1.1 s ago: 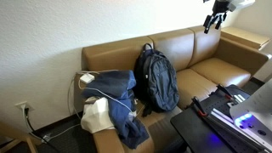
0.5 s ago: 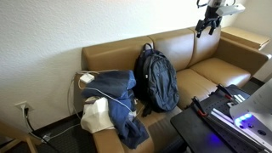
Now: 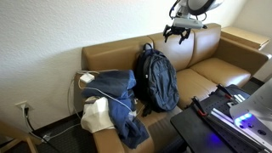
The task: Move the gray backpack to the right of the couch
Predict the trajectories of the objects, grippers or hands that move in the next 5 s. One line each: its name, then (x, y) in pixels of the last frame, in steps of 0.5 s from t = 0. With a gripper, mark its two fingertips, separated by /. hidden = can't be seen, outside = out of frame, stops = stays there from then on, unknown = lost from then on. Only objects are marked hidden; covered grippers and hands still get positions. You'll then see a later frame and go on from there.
gray backpack: (161, 83) (161, 83) (161, 83) (161, 84) (162, 85) (163, 86) (168, 84) (177, 75) (187, 63) (190, 58) (192, 55)
gripper: (179, 43)/(166, 42) (176, 43)/(163, 41) (161, 55)/(151, 49) (158, 60)/(149, 54) (154, 61)/(148, 57) (151, 62)/(150, 61) (162, 60)/(161, 59) (186, 48)/(185, 47) (198, 35)/(197, 34) (203, 36)/(202, 35) (198, 32)/(197, 31)

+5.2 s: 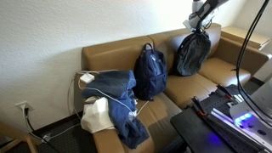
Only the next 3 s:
gray backpack: (193, 54) (198, 51) (204, 48) (197, 53) (190, 58) (186, 62) (186, 62)
gripper: (198, 35)/(197, 34) (208, 23)/(206, 22) (216, 21)/(214, 21) (203, 40)/(201, 40) (187, 42)/(187, 42) (184, 44)/(183, 42) (182, 32)/(181, 26)

